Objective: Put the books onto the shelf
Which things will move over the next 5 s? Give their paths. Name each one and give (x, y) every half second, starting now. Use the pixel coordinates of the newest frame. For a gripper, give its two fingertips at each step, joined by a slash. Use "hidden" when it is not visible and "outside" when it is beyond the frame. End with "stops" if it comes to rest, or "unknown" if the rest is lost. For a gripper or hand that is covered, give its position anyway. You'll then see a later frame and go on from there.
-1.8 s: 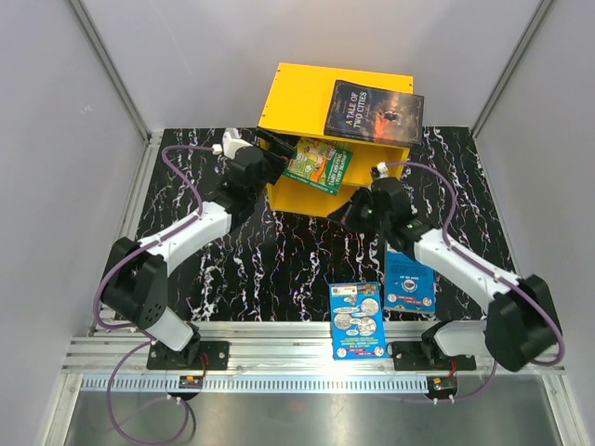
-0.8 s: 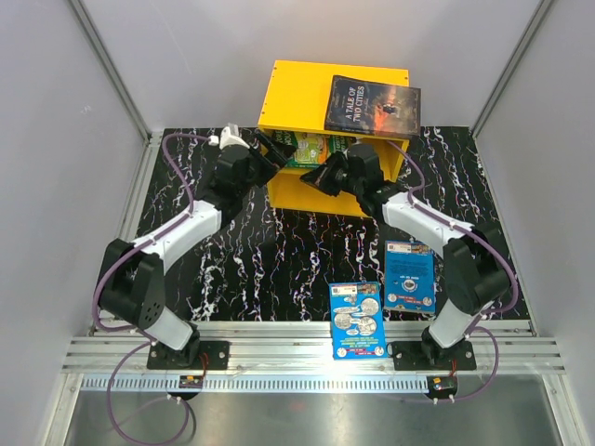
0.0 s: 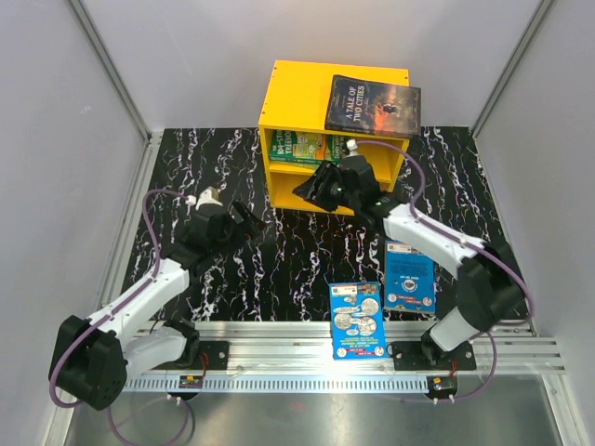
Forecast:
light blue 26-Storey Treehouse book: (357, 321) (357, 321) (358, 320) (363, 320) (360, 300) (347, 265) (349, 126) (389, 66) (383, 86) (387, 100) (383, 106)
robot's left gripper: (241, 239)/(265, 225) (282, 282)/(308, 277) (316, 322)/(342, 321) (345, 334)/(368, 329) (352, 328)/(355, 328) (329, 274)/(335, 276) (349, 143)/(354, 142) (390, 87)/(394, 82) (374, 90)/(380, 72) (380, 123)/(385, 106) (376, 123)/(385, 104)
robot's right gripper: (295, 190)/(307, 197) (352, 257)/(378, 271) (368, 281)/(394, 298) (368, 289)/(394, 306) (368, 292)/(394, 309) (390, 252)/(410, 271) (411, 251)/(428, 271) (431, 266)/(448, 286) (437, 273)/(453, 292) (438, 276)/(454, 296) (432, 274)/(449, 294)

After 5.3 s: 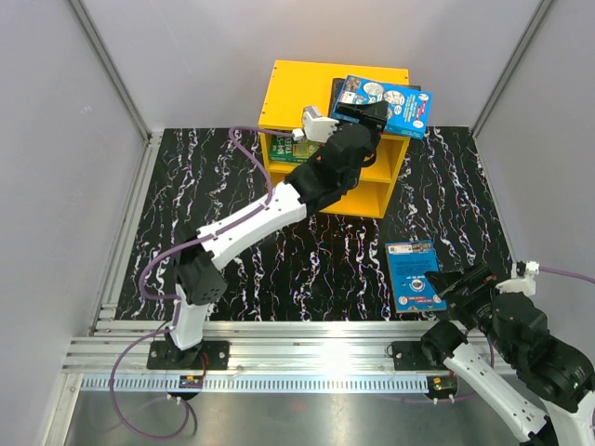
light blue 26-Storey Treehouse book: (382, 107) (381, 110) (375, 120) (351, 220) (320, 313) (320, 315) (324, 315) (330, 312) (326, 302) (316, 286) (322, 293)
robot's left gripper: (374, 125)/(382, 103) (370, 136)/(380, 111) (353, 159)/(369, 134) (314, 132)/(334, 110) (284, 198)/(309, 190) (277, 282)/(300, 275) (283, 326)/(307, 321) (316, 331)/(337, 323) (313, 318)/(314, 317) (301, 305)/(303, 305) (310, 307)/(312, 308)
robot's right gripper: (428, 273)/(446, 293) (424, 273)/(442, 293) (406, 260)/(429, 280) (386, 222)/(413, 242) (368, 193)/(390, 212) (333, 269)/(356, 284) (319, 269)/(340, 283) (322, 273)/(343, 286) (326, 281)/(347, 295) (323, 289)/(340, 300) (329, 301)/(332, 303)

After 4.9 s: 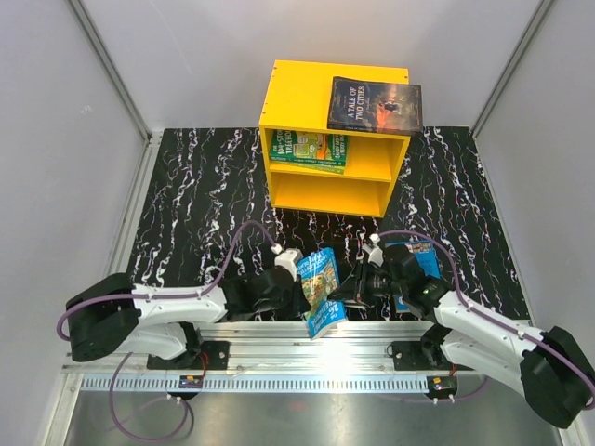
light blue 26-Storey Treehouse book: (322, 292) (324, 295) (341, 193) (384, 79) (416, 81) (389, 83) (372, 88) (374, 95) (375, 99) stops
robot's left gripper: (308, 307)/(311, 308) (309, 305)/(312, 307) (279, 267)/(306, 279) (261, 272)/(286, 281) (254, 280)/(276, 289) (252, 283)/(274, 291) (250, 283)/(274, 290) (251, 285)/(274, 292) (248, 285)/(271, 292) (249, 285)/(273, 292) (251, 286)/(276, 294)
robot's right gripper: (329, 299)/(331, 300) (328, 309)/(331, 310) (341, 249)/(344, 248) (359, 110)/(365, 114) (399, 95)/(401, 102) (365, 95)/(366, 102) (350, 98)/(350, 104) (356, 106)/(357, 112) (355, 82)/(359, 117) (335, 85)/(343, 118) (344, 89)/(351, 122)

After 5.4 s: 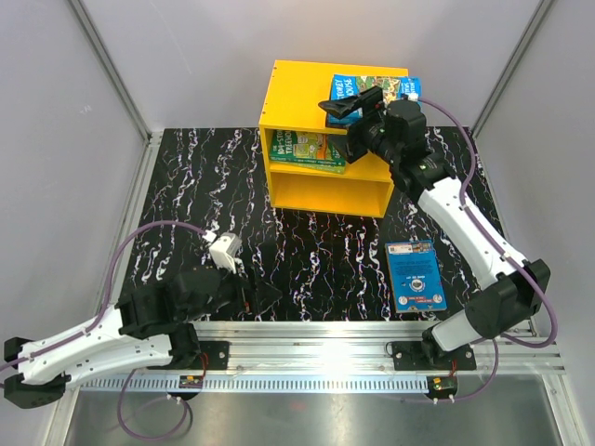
blue book with round emblem: (416, 276) (416, 276) (416, 276) (407, 278) (392, 280) (378, 283) (371, 280) (353, 274) (328, 270) (323, 256) (327, 203)
robot's left gripper: (255, 285)/(281, 293) (281, 286)/(307, 295) (294, 292)/(319, 302) (293, 288)/(319, 296) (323, 279)/(347, 278) (326, 281)/(350, 279) (327, 282)/(351, 281) (335, 279)/(358, 275) (322, 278)/(345, 274) (310, 280)/(324, 279) (315, 245)/(330, 246)
robot's right gripper: (322, 106)/(329, 136) (406, 195)/(427, 221) (432, 248)/(447, 276) (412, 232)/(422, 257) (385, 250)/(397, 272) (384, 244)/(404, 266) (380, 258)/(399, 277) (368, 257)/(374, 264) (337, 259)/(338, 261) (338, 284)/(341, 286) (350, 273)/(366, 287)

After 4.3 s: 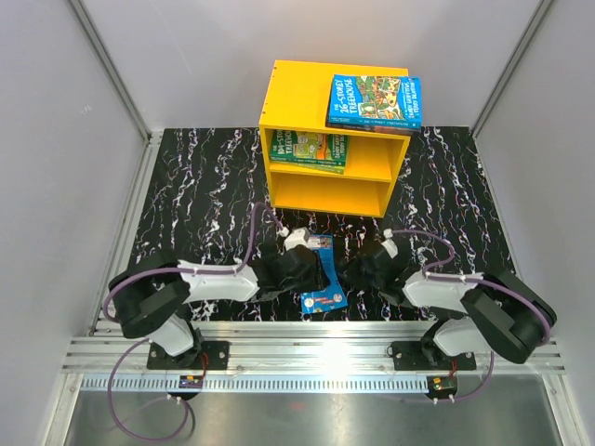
blue book with round emblem: (322, 274) (325, 221) (329, 168) (401, 70) (374, 77) (376, 96) (390, 92) (394, 96) (392, 99) (382, 98) (373, 95)
robot's left gripper: (315, 282)/(329, 281) (308, 266)/(322, 267) (338, 178)/(352, 177) (411, 72)/(420, 60) (383, 80)/(392, 61) (388, 98)/(396, 78) (399, 94)/(403, 63) (406, 98)/(408, 68) (400, 102)/(403, 71) (394, 106)/(395, 75) (380, 99)/(381, 68)
robot's right gripper: (337, 271)/(338, 273) (341, 278)/(358, 291) (366, 278)/(381, 290) (394, 283)/(408, 296) (406, 290)/(422, 304) (407, 290)/(423, 305) (408, 293)/(424, 309) (408, 285)/(420, 297) (427, 149)/(452, 160) (473, 86)/(498, 103) (445, 120)/(444, 142)

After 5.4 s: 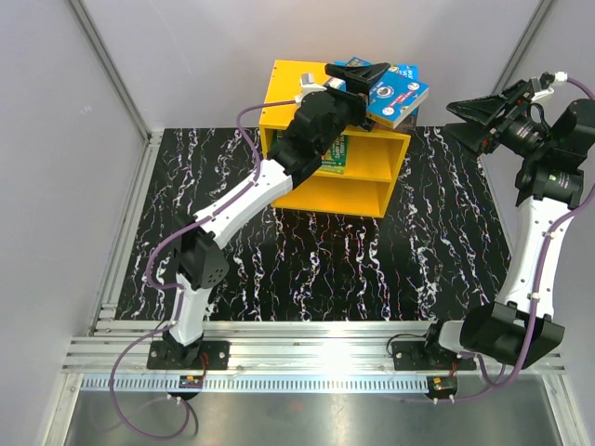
blue book with round emblem: (377, 93) (378, 97) (379, 98) (375, 94) (380, 76) (399, 77) (390, 82) (396, 87) (405, 124) (404, 245) (406, 264)
robot's left gripper: (385, 98)/(386, 65) (388, 106)/(391, 73) (389, 107)/(392, 74) (390, 108)/(393, 75) (358, 120)/(363, 87) (293, 155)/(303, 129) (285, 160)/(299, 136) (284, 162)/(300, 139) (247, 183)/(274, 169) (212, 208)/(242, 196) (284, 218)/(313, 220)
robot's right gripper: (449, 106)/(447, 125) (426, 105)/(422, 125) (412, 110)/(411, 131) (400, 116)/(400, 116) (410, 91)/(410, 92) (426, 96)/(427, 98) (423, 97)/(422, 99) (424, 87)/(424, 111) (434, 141)/(453, 162) (426, 191)/(445, 202) (433, 190)/(452, 214)

